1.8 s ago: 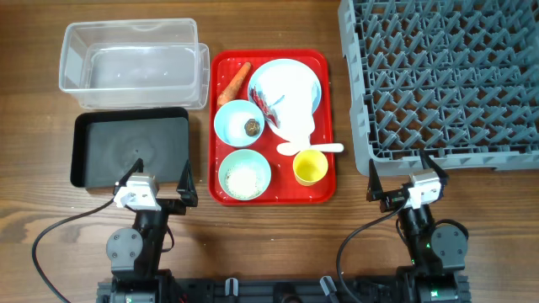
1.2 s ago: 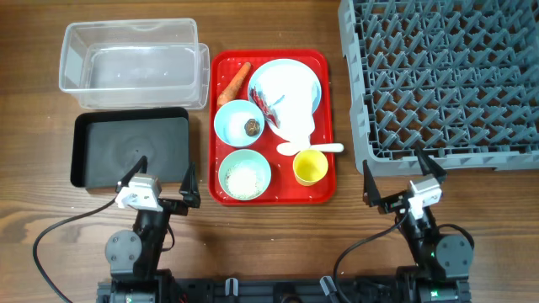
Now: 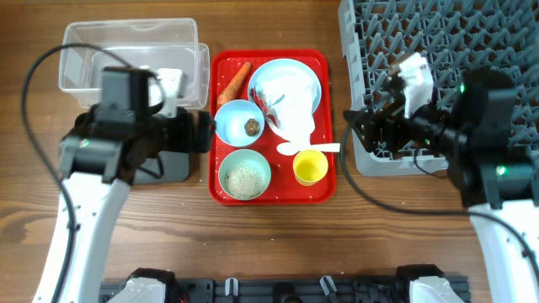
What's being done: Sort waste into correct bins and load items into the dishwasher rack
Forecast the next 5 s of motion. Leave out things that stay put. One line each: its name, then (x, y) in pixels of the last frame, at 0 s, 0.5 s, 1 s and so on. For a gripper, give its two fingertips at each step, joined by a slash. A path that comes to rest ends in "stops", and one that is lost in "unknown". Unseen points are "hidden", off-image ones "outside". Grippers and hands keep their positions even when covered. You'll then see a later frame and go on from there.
light blue bowl: (239, 123) (239, 123) (239, 123) (239, 123) (237, 125) (236, 124) (236, 122) (203, 127) (156, 136) (143, 132) (155, 126)
brown food scrap: (252, 127) hidden hidden hidden hidden hidden hidden hidden (153, 146) hidden (113, 162)
red wrapper: (264, 107) (264, 107) (264, 107) (264, 107) hidden hidden hidden (247, 122) (226, 135) stops
robot's left gripper: (171, 121)/(215, 126) (224, 119)/(263, 134) (227, 125)/(260, 130) (241, 122)/(267, 126) (257, 130)/(259, 130) (256, 126)/(258, 127) (255, 125)/(255, 125) (237, 113)/(237, 113) (173, 123)/(173, 123) (144, 117)/(144, 117) (128, 112)/(128, 112)
robot's right gripper: (345, 112)/(382, 85) (339, 98)/(373, 83) (347, 96)/(379, 87) (345, 95)/(376, 90) (346, 94)/(378, 89) (347, 94)/(378, 89) (348, 95)/(378, 91) stops

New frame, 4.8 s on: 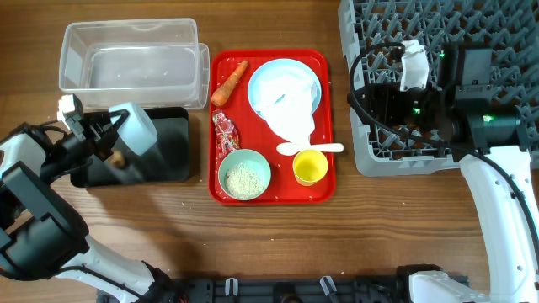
light blue bowl: (135, 128) (185, 122) (235, 116) hidden (243, 127) stops
brown food scrap: (118, 158) (105, 167) (93, 175) (90, 177) (90, 177) hidden hidden hidden hidden hidden hidden
red wrapper: (226, 135) (226, 135) (226, 135) (224, 136) hidden hidden (214, 142) (214, 142) (214, 142) (214, 136) (205, 107)
robot's left gripper: (128, 112)/(128, 112) (165, 104)/(165, 104) (262, 115)/(262, 115) (262, 124)/(266, 125) (244, 124)/(272, 134) (199, 126)/(224, 122) (205, 136)/(219, 133) (194, 134)/(210, 130) (202, 143)/(211, 140) (214, 140)/(216, 139) (215, 135)/(215, 135)

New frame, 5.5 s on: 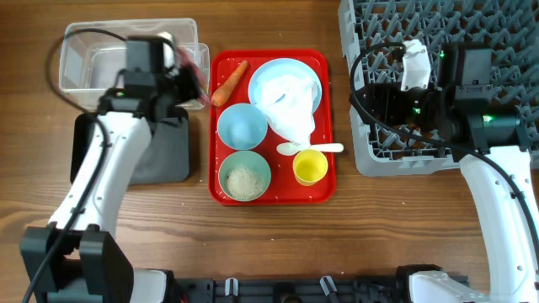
red wrapper: (195, 77) hidden hidden (130, 72) stops
green bowl: (244, 176) (244, 176) (244, 176) (244, 176) (240, 173) (235, 170) (215, 153) (162, 134) (154, 135) (160, 126) (162, 124)
white rice: (243, 183) (243, 183) (243, 183) (243, 183) (239, 180) (235, 177) (215, 160) (157, 142) (145, 155) (153, 153) (157, 151)
robot's left gripper: (189, 78)/(189, 78) (128, 55)/(157, 33) (211, 107)/(244, 107) (250, 166)/(275, 175) (262, 179)/(268, 181) (258, 182)/(258, 182) (247, 153)/(247, 153) (166, 116)/(166, 116) (159, 122)/(159, 122) (157, 114)/(157, 114) (153, 110)/(153, 110)

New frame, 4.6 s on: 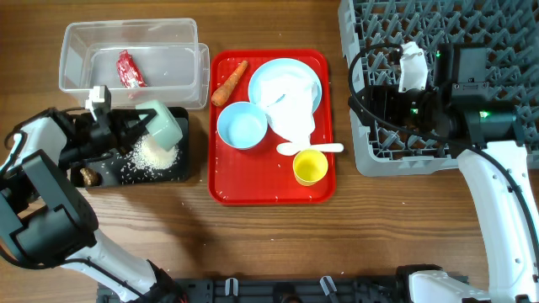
green bowl: (161, 125) (163, 124) (194, 140) (226, 156) (247, 168) (253, 175) stops
yellow cup: (310, 167) (310, 167) (310, 167) (310, 167) (310, 167) (310, 167) (309, 167) (300, 154) (275, 89) (280, 90) (282, 91)
robot's left gripper: (155, 111)/(155, 111) (153, 110)/(153, 110) (168, 106)/(168, 106) (252, 163)/(252, 163) (271, 179)/(272, 179) (271, 157)/(293, 169) (285, 150)/(306, 163) (295, 159)/(295, 159) (259, 82)/(259, 82) (270, 87)/(270, 87) (276, 90)/(276, 90)
robot's right gripper: (350, 101)/(382, 98) (350, 102)/(382, 100) (350, 102)/(382, 99) (350, 101)/(382, 99) (350, 102)/(382, 99) (350, 102)/(382, 100) (349, 103)/(381, 101) (350, 103)/(379, 102) (320, 100)/(338, 78) (309, 112)/(299, 82) (294, 111)/(286, 87)

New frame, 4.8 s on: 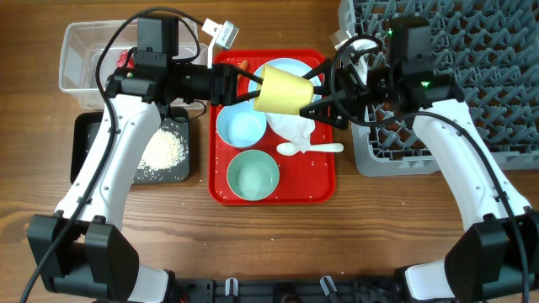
yellow cup: (283, 91) (280, 91) (302, 79) (335, 65) (387, 98) (401, 108) (394, 111) (390, 116) (387, 121) stops
robot's left gripper: (270, 87)/(270, 87) (275, 89)/(277, 90) (274, 88)/(279, 91) (259, 92)/(269, 93) (224, 100)/(240, 99) (222, 99)/(238, 99) (222, 99)/(238, 99) (221, 99)/(238, 99) (221, 102)/(239, 101) (219, 106)/(239, 105) (237, 109)/(256, 109)
robot's right gripper: (301, 112)/(292, 88) (290, 108)/(284, 87) (302, 94)/(302, 77) (336, 75)/(347, 71) (381, 100)/(407, 108) (392, 106)/(419, 115) (379, 100)/(412, 111) (380, 82)/(413, 92) (314, 79)/(346, 77) (304, 80)/(334, 80) (304, 79)/(334, 79)

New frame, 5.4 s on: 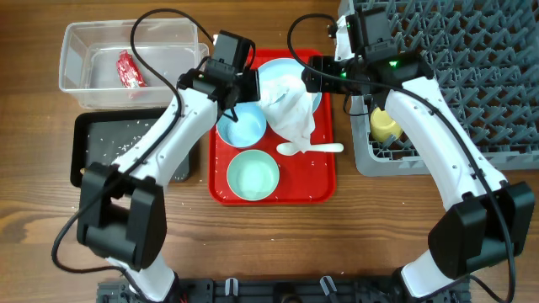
carrot: hidden hidden hidden (225, 75) (181, 122) (147, 160) hidden (137, 146) stops
white crumpled napkin: (288, 109) (288, 109) (288, 109) (288, 109) (288, 109) (288, 109) (289, 109) (292, 107) (280, 82) (258, 43) (241, 11)
robot's left gripper: (230, 84)/(254, 83) (218, 78)/(239, 82) (228, 84)/(235, 85) (222, 73)/(231, 74) (147, 151)/(156, 147) (135, 160)/(163, 142) (214, 74)/(255, 77) (273, 82)/(304, 98) (281, 94)/(297, 106) (293, 75)/(294, 75) (193, 24)/(193, 24)
robot's right gripper: (303, 76)/(334, 77) (305, 77)/(336, 79) (307, 77)/(338, 78) (307, 77)/(338, 78) (308, 80)/(339, 82) (309, 83)/(340, 85) (358, 48)/(404, 57) (387, 55)/(436, 67) stops

